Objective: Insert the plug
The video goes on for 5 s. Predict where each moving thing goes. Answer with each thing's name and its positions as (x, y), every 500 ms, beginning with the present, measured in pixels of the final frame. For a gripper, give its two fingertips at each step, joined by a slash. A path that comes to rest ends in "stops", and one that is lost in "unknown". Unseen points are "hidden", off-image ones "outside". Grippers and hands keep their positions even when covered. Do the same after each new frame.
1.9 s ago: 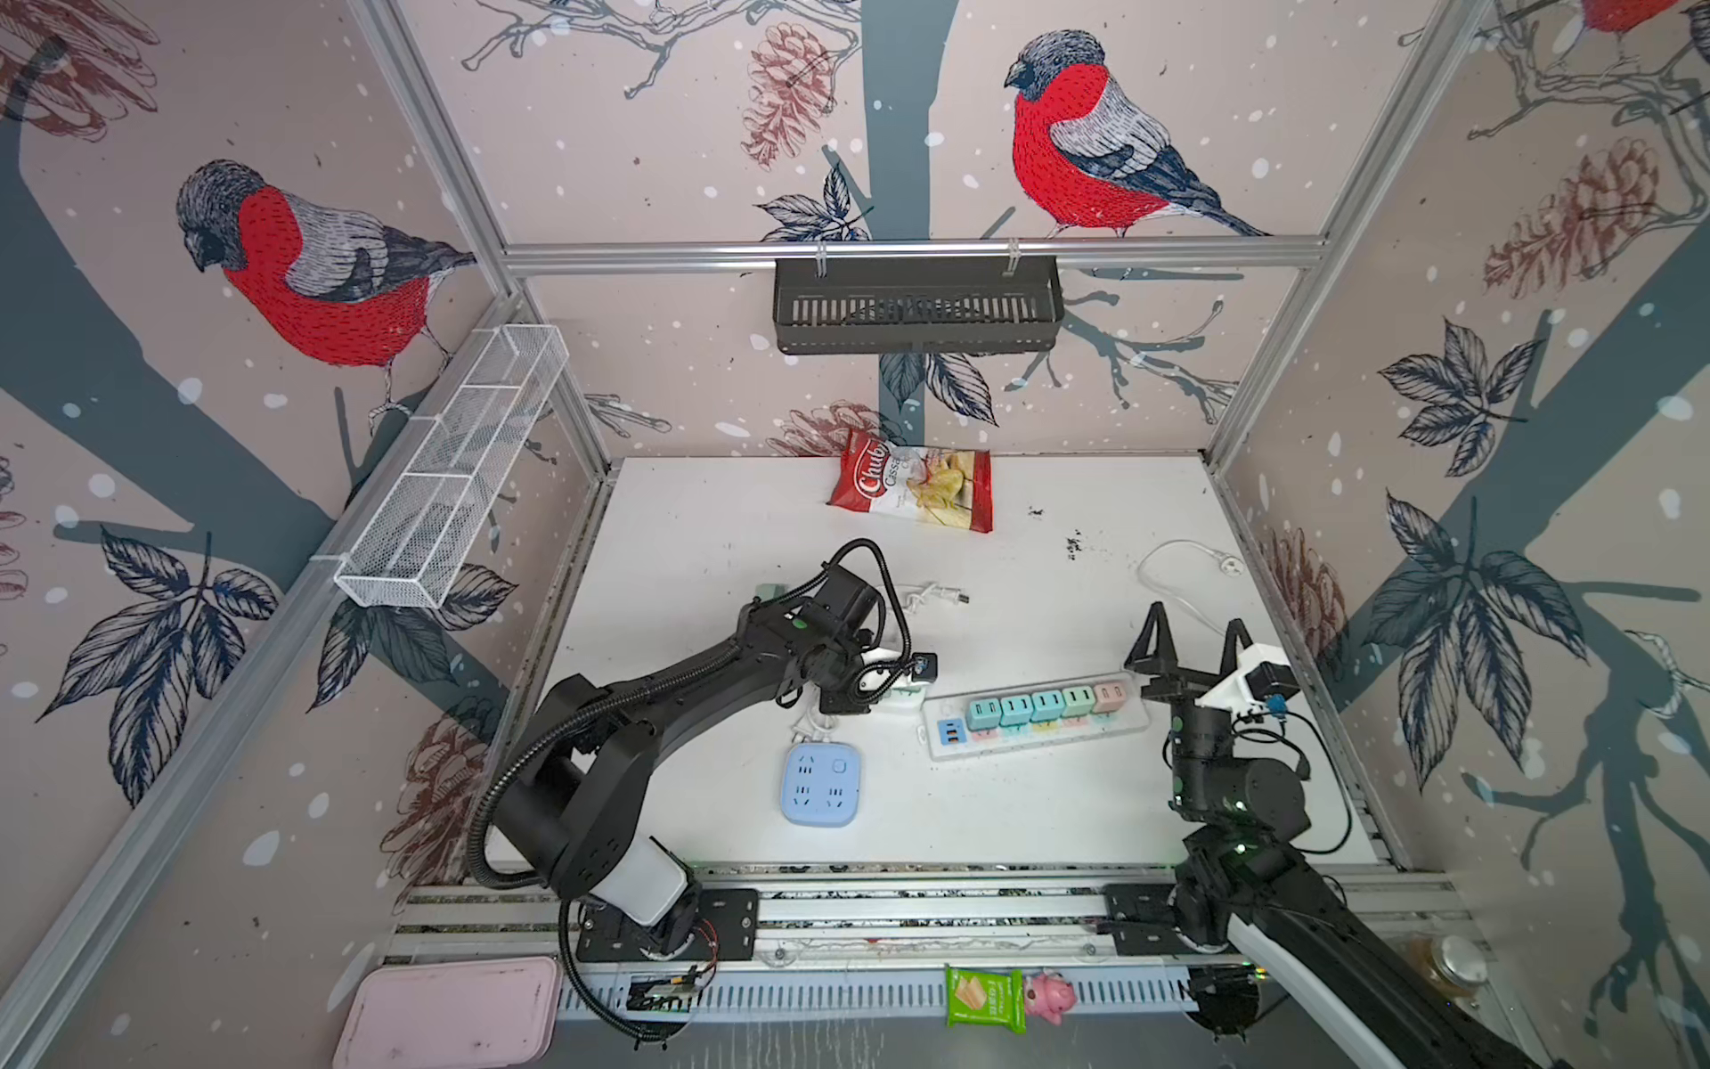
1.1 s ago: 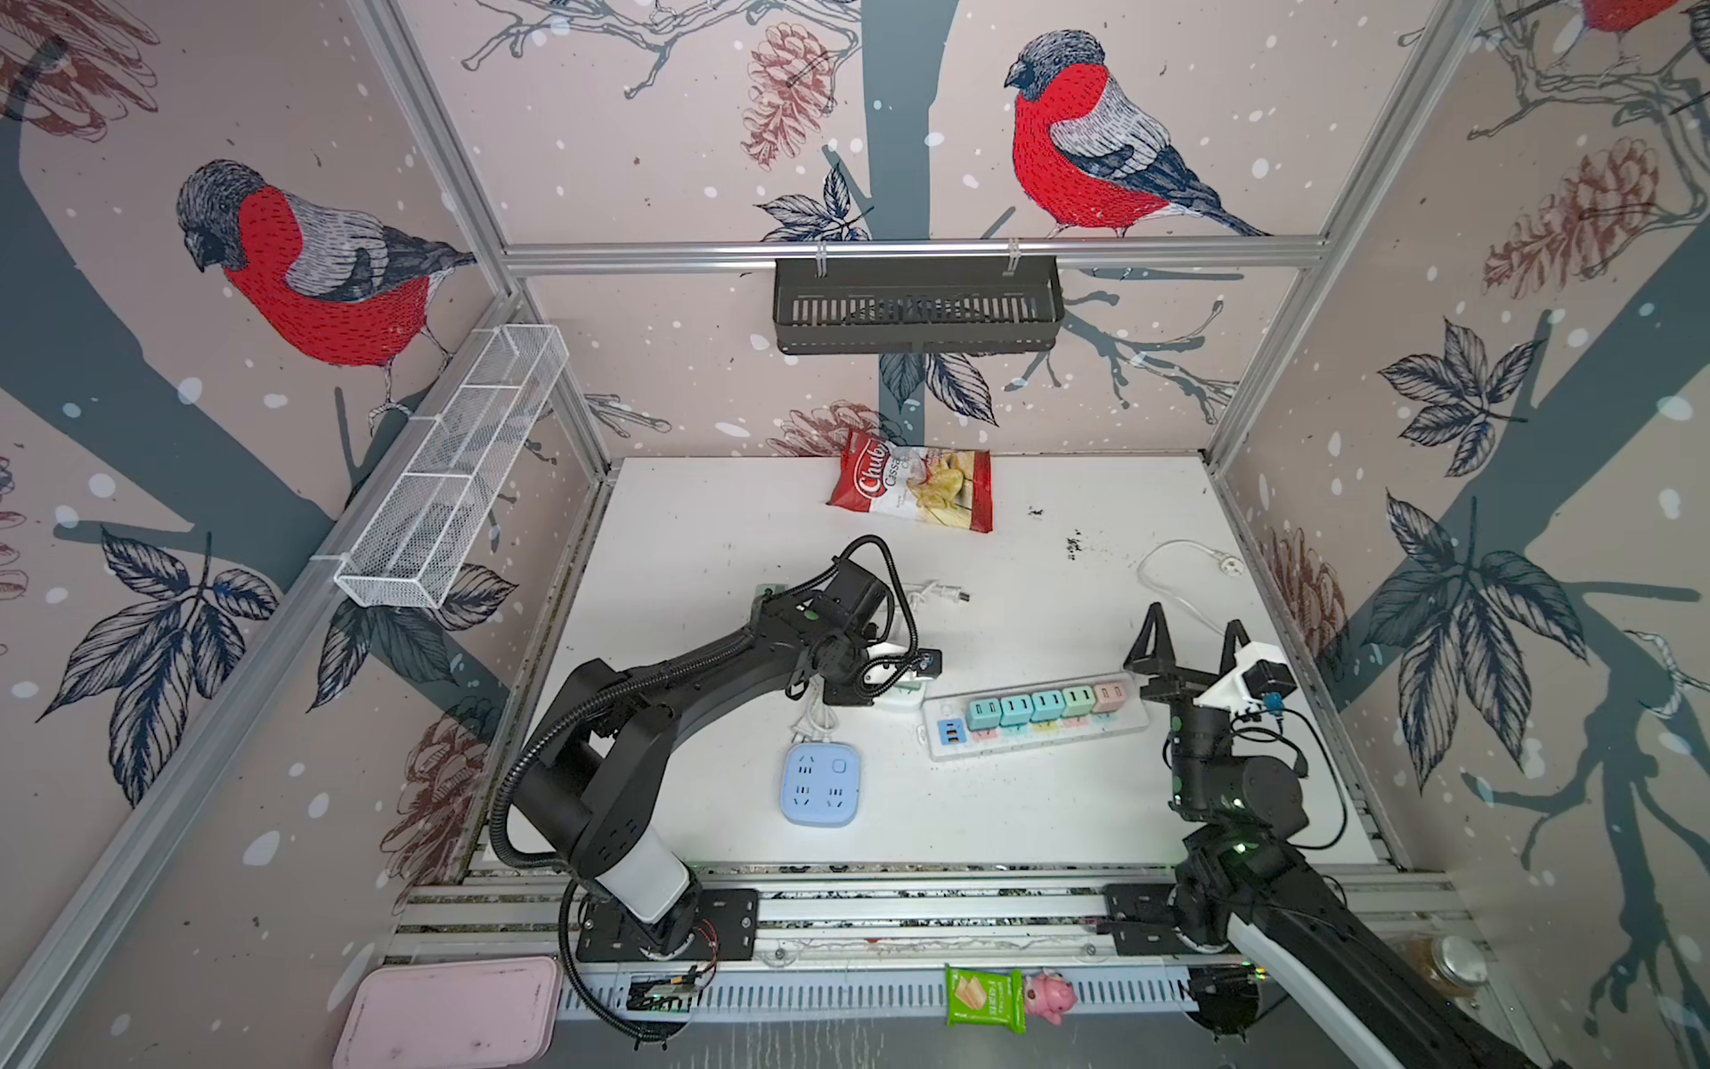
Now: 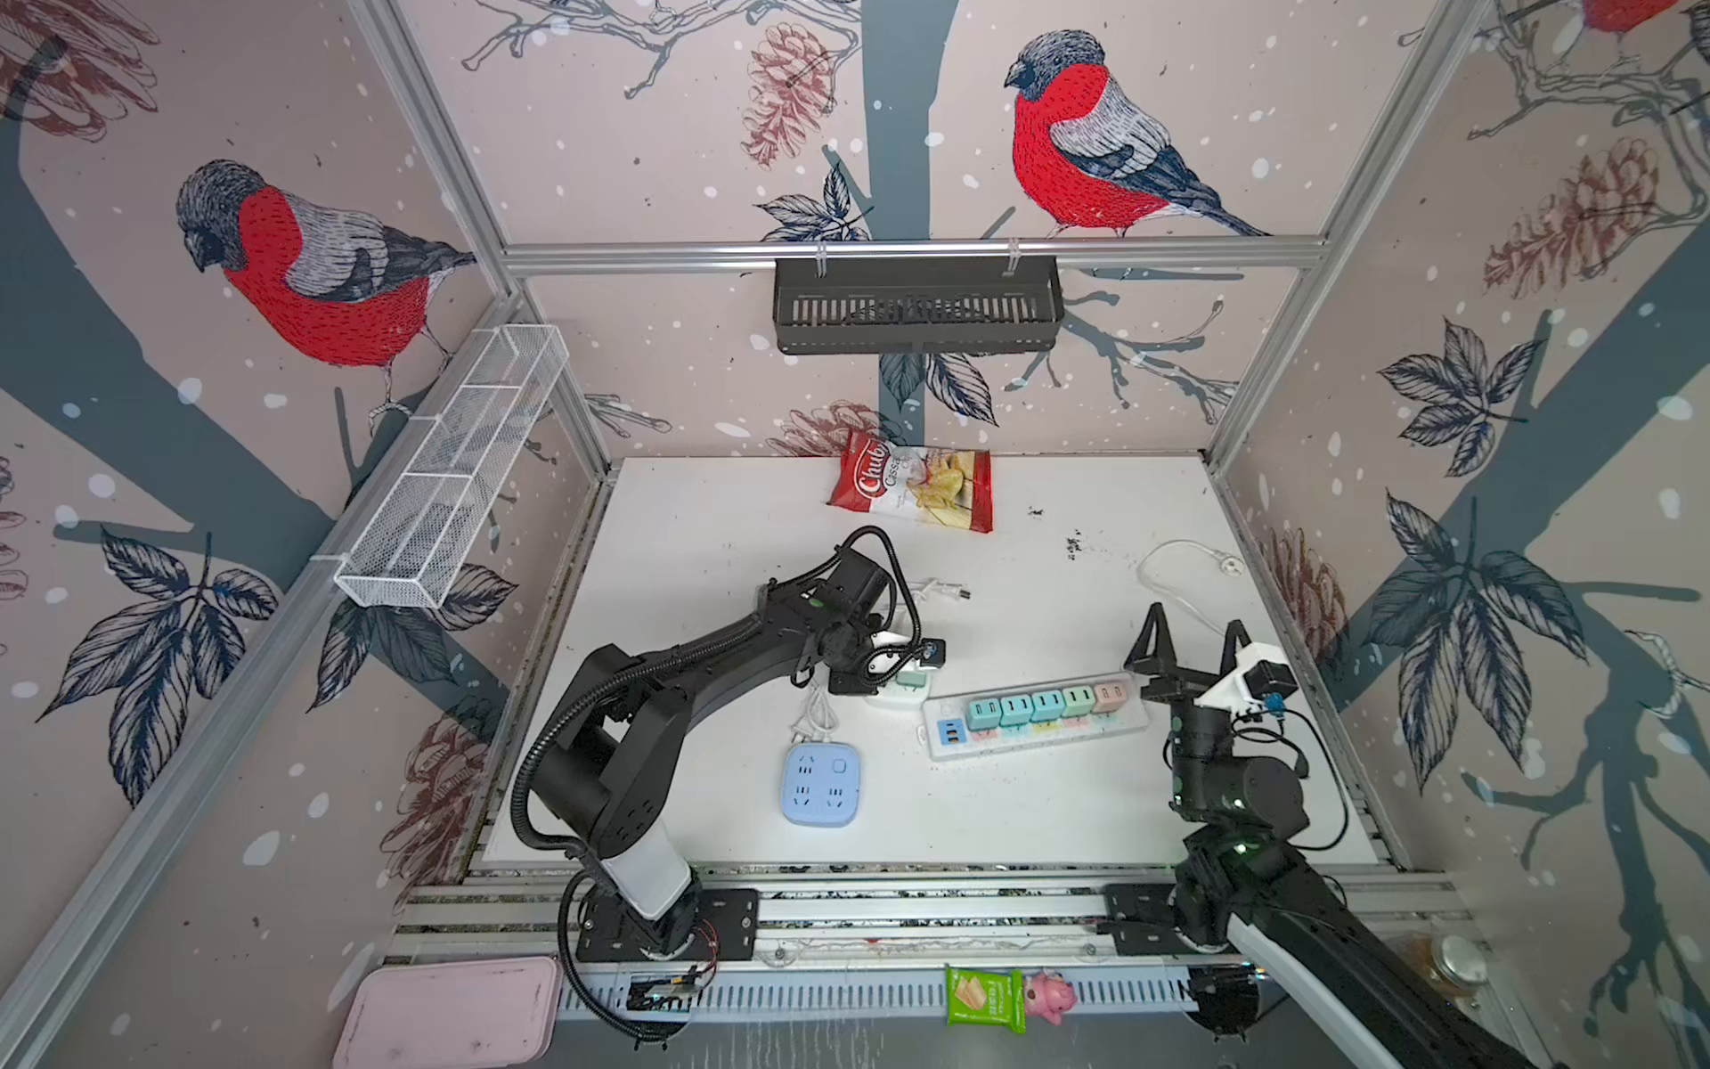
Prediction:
blue square power socket: (820, 783) (820, 783) (820, 783) (820, 783) (820, 783) (820, 783) (820, 783) (820, 783) (820, 783) (825, 761) (828, 743)
left gripper: (882, 684)/(882, 660) (878, 688)/(878, 664) (883, 685)/(883, 661) (892, 681)/(892, 657) (893, 651)/(884, 622) (894, 600)/(869, 564) (843, 584)/(799, 565) (715, 620)/(646, 656) (695, 609)/(618, 652) stops
right gripper: (1157, 601)/(1237, 620) (1157, 601)/(1237, 620) (1157, 601)/(1237, 620) (1157, 601)/(1237, 620) (1149, 597)/(1226, 614) (1136, 590)/(1208, 604) (1056, 631)/(1124, 631) (876, 744)/(941, 711) (822, 803)/(889, 777) (837, 778)/(902, 758) (820, 754)/(892, 732)

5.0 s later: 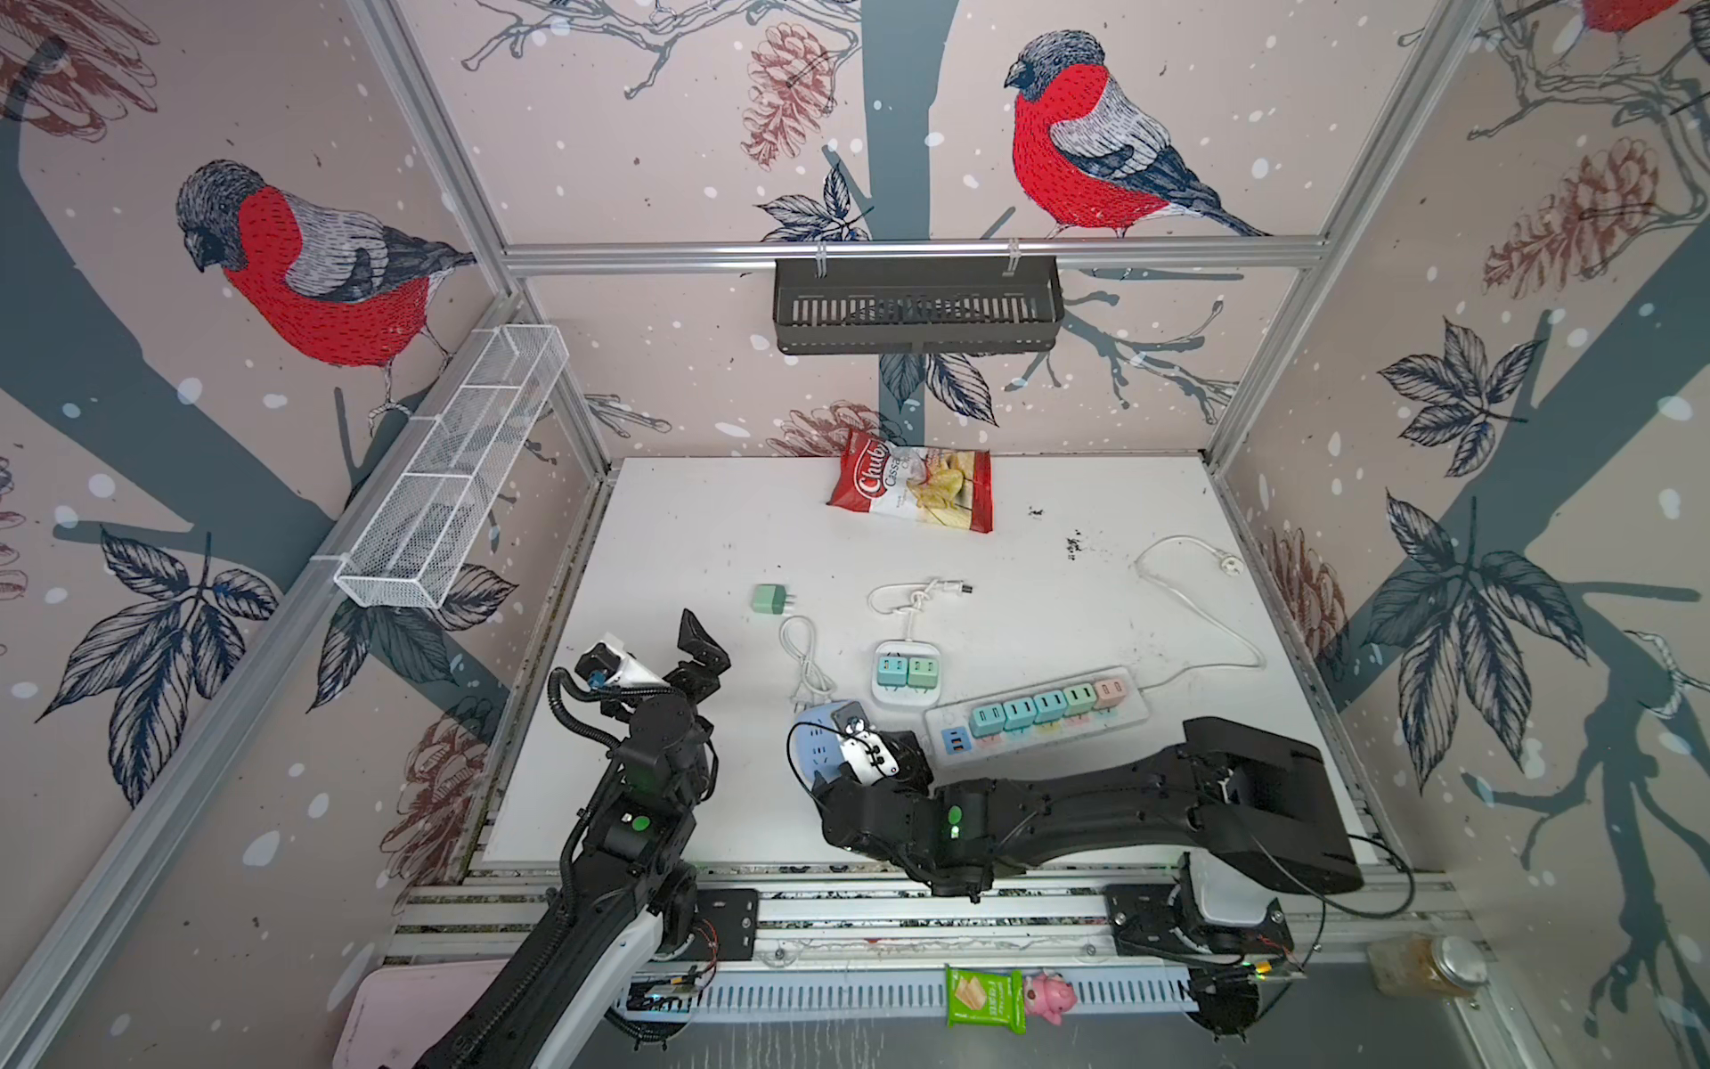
green plug adapter: (769, 599) hidden hidden (769, 599) (759, 603) (754, 606) (771, 611) (868, 602) (979, 615) (993, 637) (977, 648)
left gripper: (684, 609)/(609, 655) (673, 616)/(577, 656) (663, 623)/(545, 657) (665, 621)/(545, 654) (669, 618)/(547, 648) (671, 617)/(548, 645) (677, 604)/(551, 640) (739, 558)/(685, 577) (840, 523)/(791, 508) (922, 599)/(886, 571) (962, 653)/(936, 624)
right gripper: (820, 754)/(892, 732) (783, 684)/(836, 661) (745, 615)/(780, 591) (740, 620)/(778, 593) (739, 629)/(772, 595) (740, 626)/(767, 596) (760, 627)/(784, 601) (854, 613)/(884, 594) (960, 625)/(995, 601) (973, 651)/(1007, 621) (961, 666)/(988, 632)

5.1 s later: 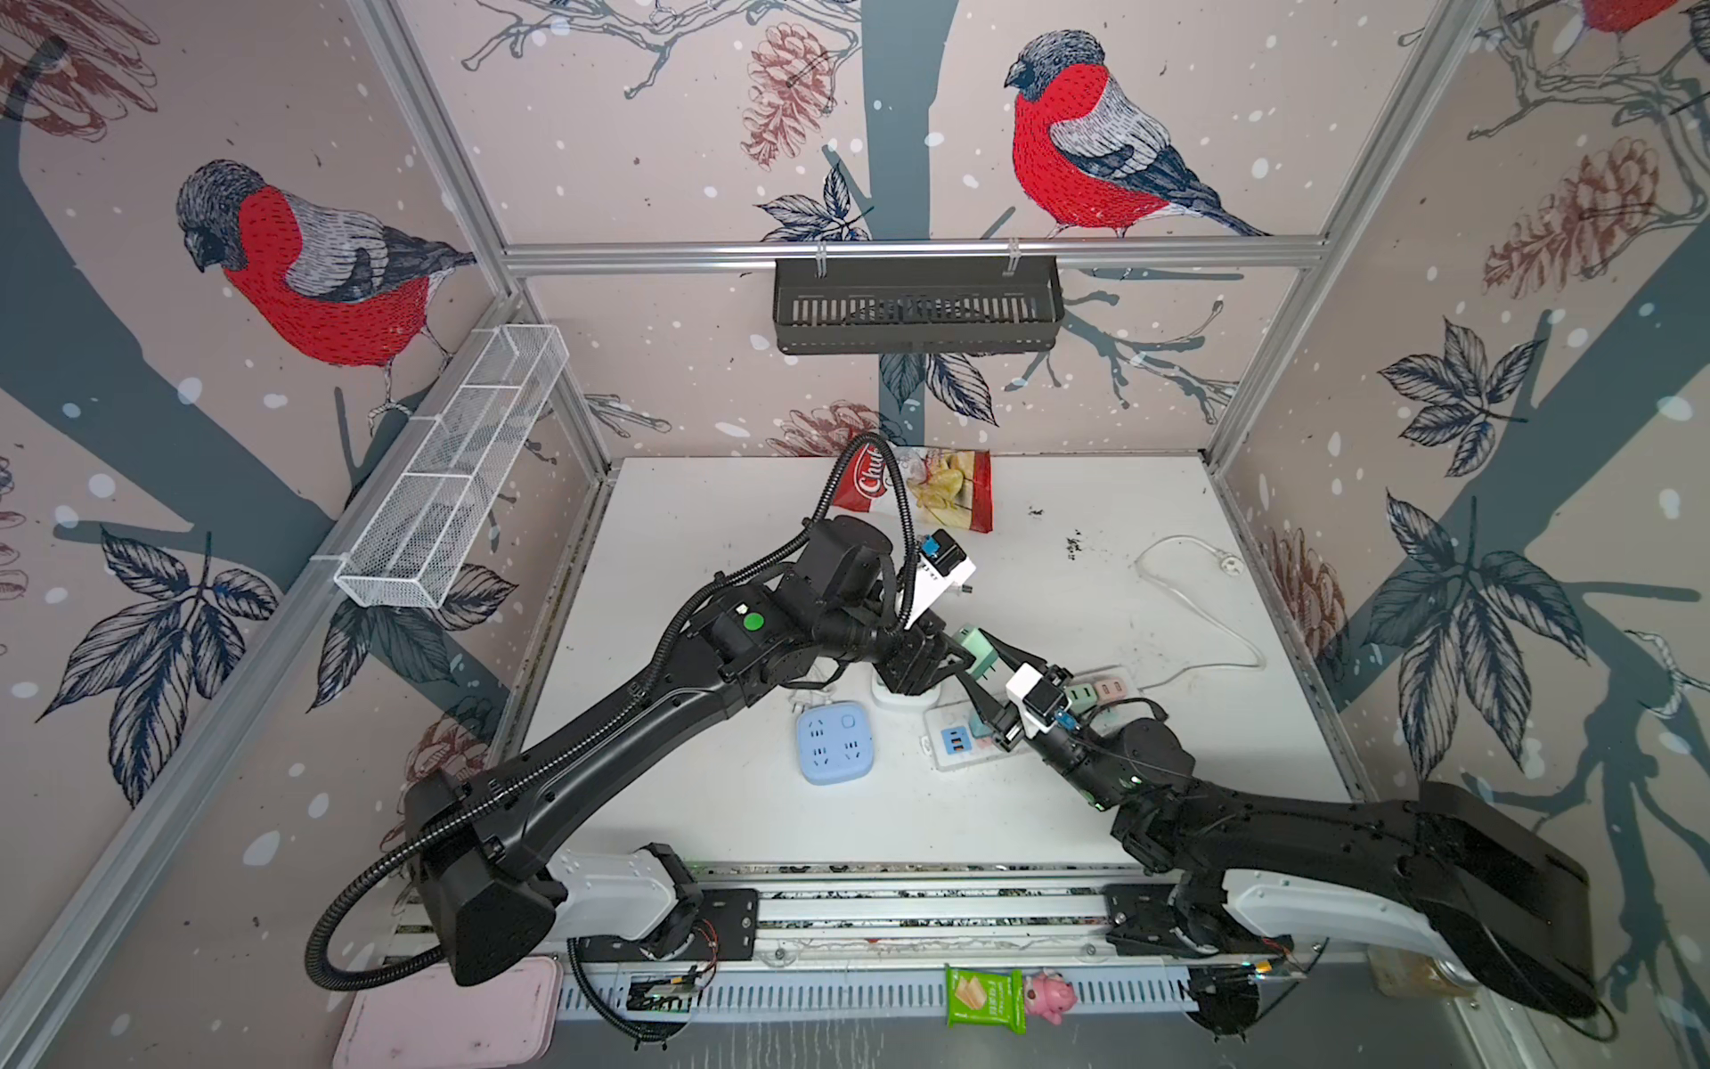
left gripper: (967, 660)/(943, 631) (967, 665)/(949, 633) (975, 657)/(949, 628) (890, 677)/(876, 656) (864, 721)/(854, 700) (848, 759)/(842, 730) (849, 763)/(845, 733) (851, 764)/(848, 734) (853, 763)/(850, 733) (857, 757)/(854, 725) (867, 745)/(855, 721)
right gripper: (959, 668)/(986, 633) (949, 673)/(972, 636) (935, 687)/(997, 612) (993, 684)/(1064, 620) (1037, 634)/(1119, 598) (1054, 626)/(1135, 593) (1056, 628)/(1136, 595) stops

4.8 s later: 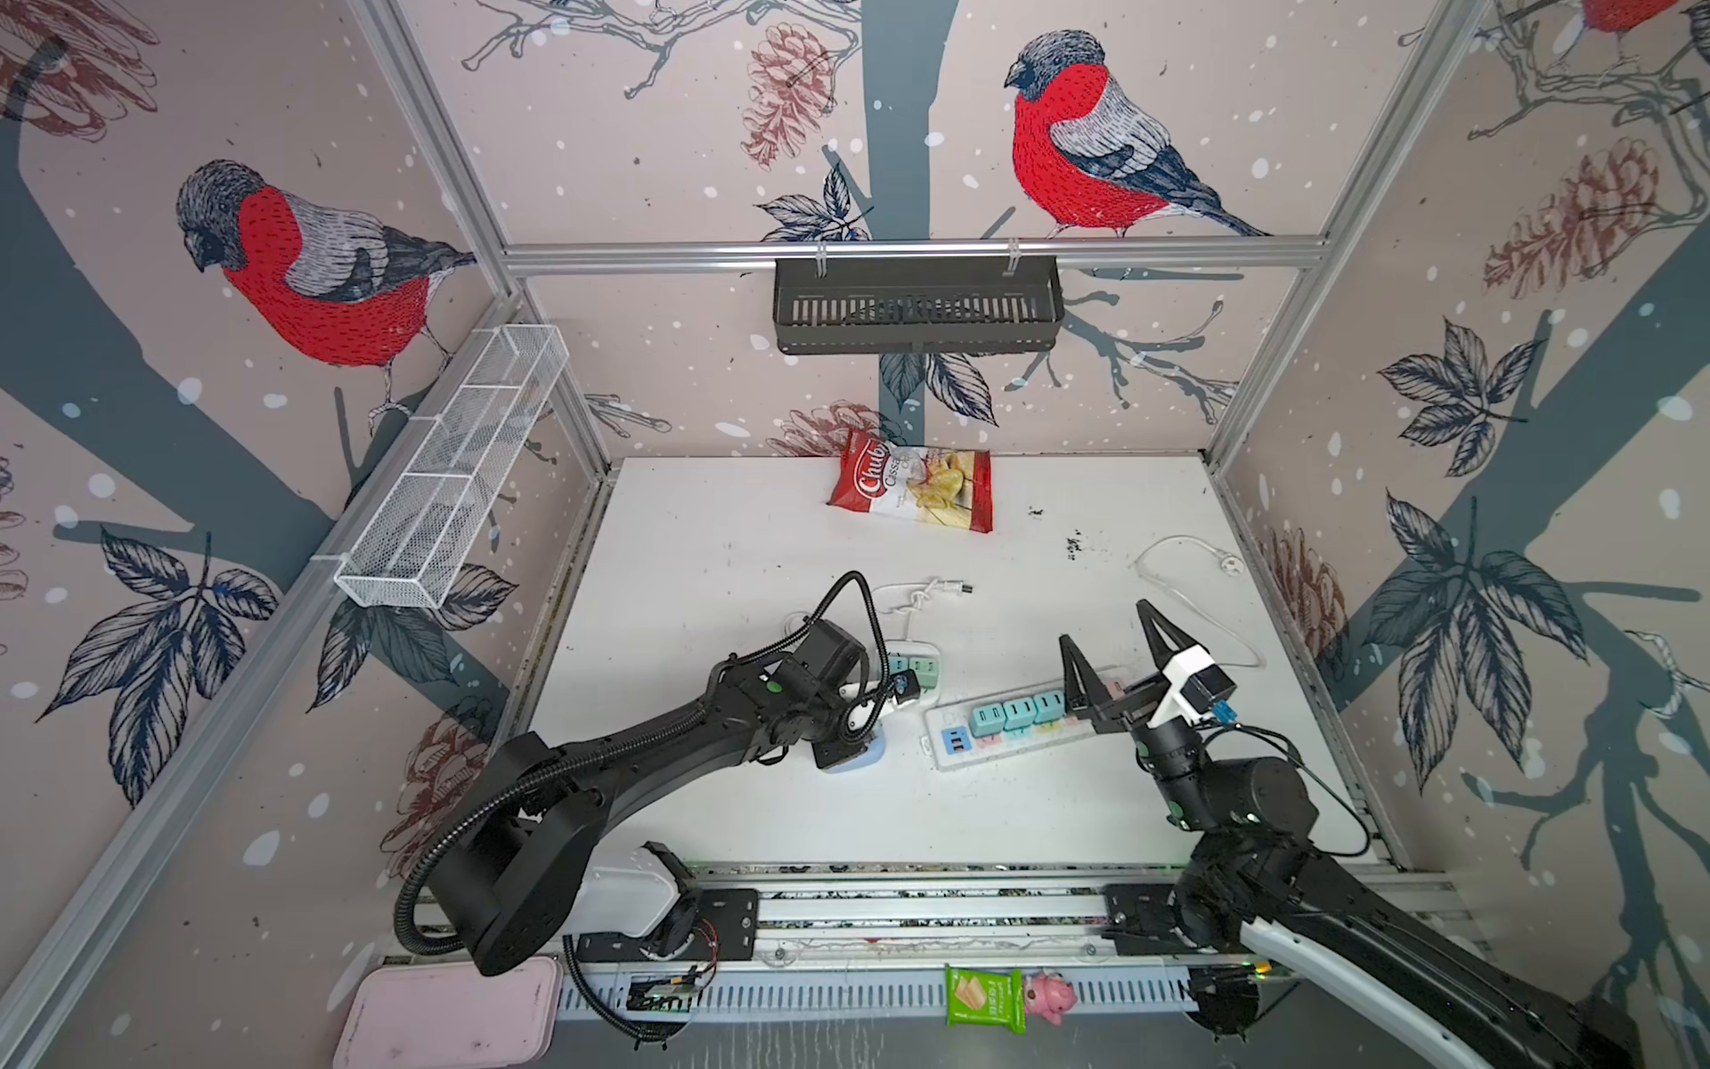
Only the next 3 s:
left gripper: (863, 751)/(860, 719) (875, 734)/(845, 725) (847, 661)/(812, 661) (791, 625)/(741, 625) (743, 633)/(668, 634) (729, 618)/(656, 625) (721, 609)/(649, 620)
right gripper: (1063, 633)/(1141, 599) (1077, 618)/(1156, 591) (1130, 567)/(1210, 569) (1155, 572)/(1228, 570) (1145, 614)/(1208, 589) (1137, 598)/(1208, 593) (1133, 588)/(1208, 596)

